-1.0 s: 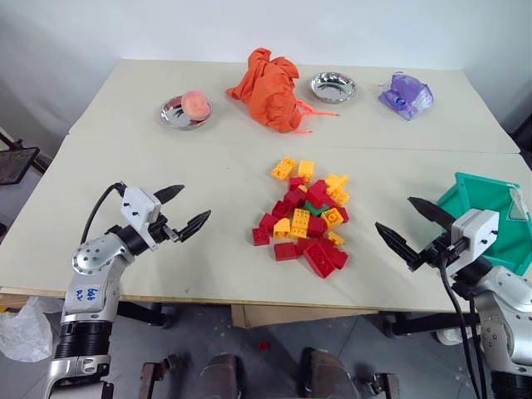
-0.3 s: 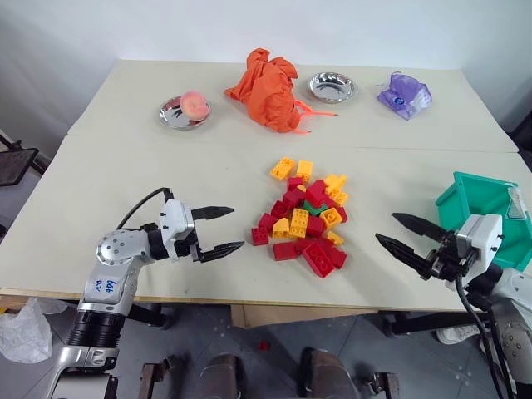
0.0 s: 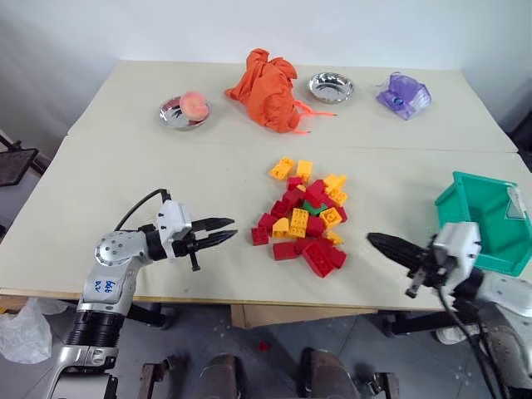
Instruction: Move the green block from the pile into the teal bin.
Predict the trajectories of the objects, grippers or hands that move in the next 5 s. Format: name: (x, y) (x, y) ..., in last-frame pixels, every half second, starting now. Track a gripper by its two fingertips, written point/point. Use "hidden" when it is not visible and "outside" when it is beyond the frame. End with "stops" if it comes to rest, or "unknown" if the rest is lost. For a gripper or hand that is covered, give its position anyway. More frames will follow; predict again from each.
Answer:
green block: (314, 207) hidden (307, 204) (306, 208) (303, 210) (304, 208) (304, 206) (318, 194) (389, 176) (522, 186) hidden
red block: (315, 194) hidden (315, 155) (327, 155) (329, 154) (326, 153) (323, 152) (324, 152) (330, 153) stops
square yellow block: (332, 218) hidden (323, 216) (338, 223) (344, 226) (341, 226) (338, 226) (339, 226) (344, 226) stops
left gripper: (235, 220)/(238, 230) (220, 206)/(234, 239) (230, 202)/(245, 238) (231, 205)/(246, 241) (229, 211)/(242, 246) (226, 212)/(240, 246) (223, 212)/(238, 246) (228, 211)/(243, 246) (249, 206)/(263, 244) (275, 200)/(286, 241) (265, 199)/(275, 238)
right gripper: (368, 234)/(367, 237) (283, 199)/(282, 201) (329, 170)/(329, 172) (372, 204)/(370, 212) (400, 231)/(391, 247) (357, 217)/(351, 230) (314, 203)/(310, 213) (313, 185)/(307, 194) (387, 164)/(376, 175) (513, 180)/(494, 190) (524, 179)/(480, 194)

